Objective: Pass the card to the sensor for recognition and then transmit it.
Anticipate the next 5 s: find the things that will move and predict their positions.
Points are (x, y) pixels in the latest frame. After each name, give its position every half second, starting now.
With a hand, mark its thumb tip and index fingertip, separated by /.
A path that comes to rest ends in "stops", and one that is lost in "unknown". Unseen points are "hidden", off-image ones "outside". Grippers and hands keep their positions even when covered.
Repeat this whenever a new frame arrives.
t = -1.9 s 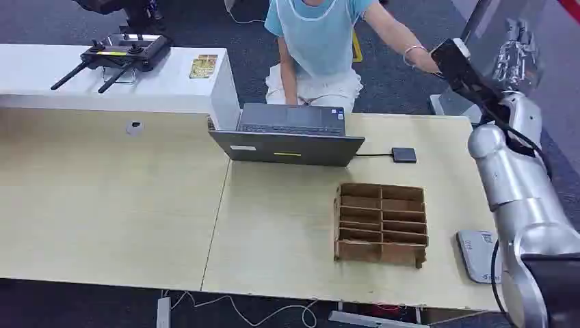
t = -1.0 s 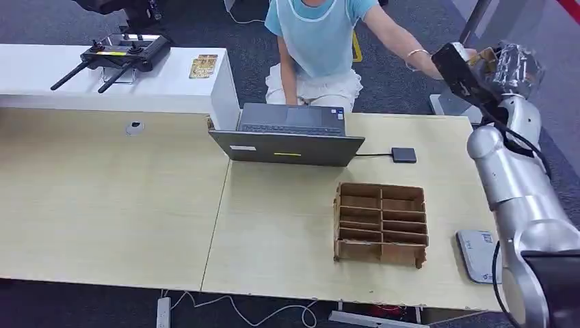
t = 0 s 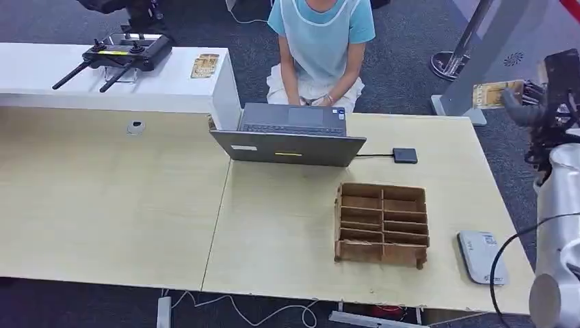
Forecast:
yellow printed card: (498, 94) (510, 156) (517, 181) (520, 194) (517, 207) (517, 217) (512, 227) (506, 237) (502, 246) (499, 254) (497, 258)
five-fingered robot hand: (505, 92)/(520, 87) (518, 156)/(533, 151) (526, 181)/(540, 178) (529, 193)/(543, 190) (526, 206)/(539, 201) (526, 214)/(539, 209) (520, 224)/(534, 218) (515, 234)/(528, 227) (510, 244)/(523, 236) (507, 252)/(519, 244) (504, 256)/(516, 248)

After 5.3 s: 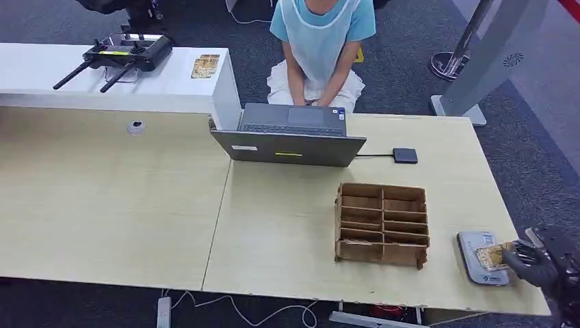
yellow printed card: (497, 256) (501, 247) (510, 216) (495, 154) (455, 95) (426, 75) (412, 77) (404, 82) hidden (380, 106) (368, 115)
five-fingered robot hand: (504, 255)/(516, 246) (509, 244)/(522, 237) (519, 213)/(531, 206) (502, 153)/(514, 144) (458, 96)/(466, 84) (428, 79)/(431, 66) (415, 81)/(419, 68) (409, 84)/(412, 72) (406, 85)/(419, 58) (420, 74)/(457, 30) (453, 114)/(508, 62)
human hand on the right: (312, 103)/(311, 111) (312, 103)/(311, 111) (311, 103)/(310, 111) (311, 103)/(310, 111) (312, 103)/(311, 111) (310, 101)/(309, 109) (328, 96)/(328, 103) (379, 88)/(378, 97) (396, 93)/(397, 102) (381, 104)/(377, 113) (366, 115)/(360, 123)

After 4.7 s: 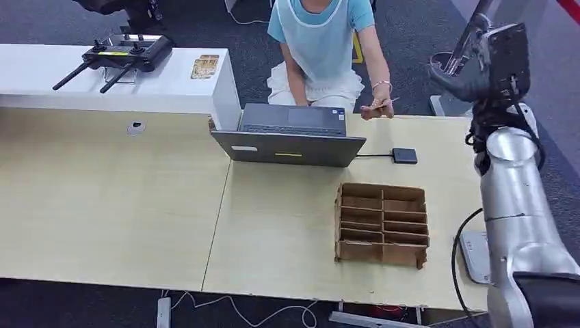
yellow printed card: (380, 106) (361, 120) (352, 126) stops
five-fingered robot hand: (430, 67)/(478, 18) (469, 145)/(528, 91) (461, 221)/(534, 171) (428, 263)/(493, 218) (406, 275)/(451, 231) (397, 274)/(438, 227) (404, 278)/(441, 229) (413, 278)/(439, 227) (412, 273)/(433, 222) (407, 268)/(425, 217) (405, 265)/(422, 216)
human hand on the right: (372, 108)/(364, 116) (361, 120)/(357, 128) (356, 122)/(352, 130) stops

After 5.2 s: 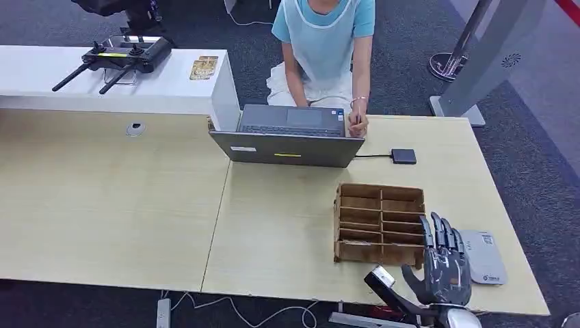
five-fingered robot hand: (405, 265)/(422, 217) (406, 265)/(422, 217) (408, 262)/(424, 217) (411, 259)/(424, 224) (414, 256)/(425, 233) (413, 255)/(426, 228) (409, 252)/(422, 215) (411, 247)/(418, 226) (414, 244)/(416, 235) (417, 241)/(417, 234) (417, 240)/(420, 227)

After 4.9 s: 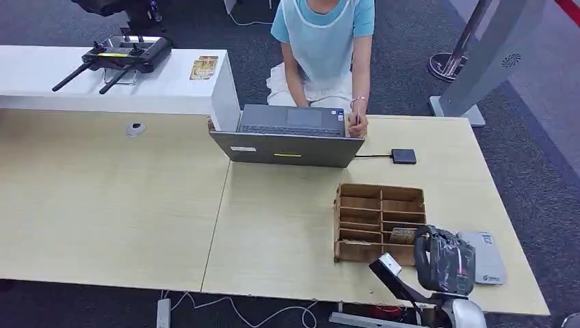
five-fingered robot hand: (420, 238)/(418, 232) (409, 247)/(429, 205) (410, 243)/(423, 214) (409, 243)/(420, 213) (409, 242)/(420, 215) (409, 240)/(420, 215) (408, 239)/(421, 210) (409, 239)/(421, 206) (410, 244)/(419, 207) (409, 246)/(416, 209) (406, 243)/(409, 217)

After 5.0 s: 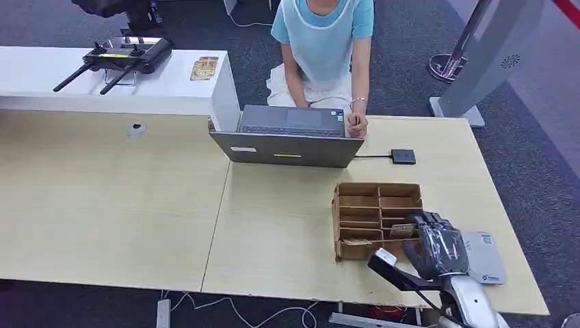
yellow printed card: (352, 126) (352, 126) (352, 126) (352, 126) (360, 126) (372, 121) (383, 115) (393, 94) (392, 98) (387, 99) (379, 118)
yellow printed card: (402, 231) (402, 233) (399, 234) (406, 217) (428, 188) (430, 149) (427, 108) (425, 93) (418, 92) (414, 97) (396, 116)
five-fingered robot hand: (406, 243)/(409, 217) (409, 236)/(409, 227) (405, 236)/(405, 228) (420, 222)/(421, 213) (444, 194)/(444, 185) (444, 152)/(445, 141) (438, 108)/(440, 93) (430, 93)/(430, 74) (424, 90)/(427, 73) (425, 84)/(442, 41) (438, 79)/(466, 37)
human hand on the right: (353, 122)/(349, 129) (353, 122)/(349, 129) (353, 122)/(349, 129) (353, 123)/(350, 129) (355, 127)/(356, 135) (365, 125)/(369, 132) (377, 121)/(382, 126) (405, 86)/(405, 98) (406, 89)/(407, 98) (407, 87)/(406, 96) (396, 110)/(393, 118)

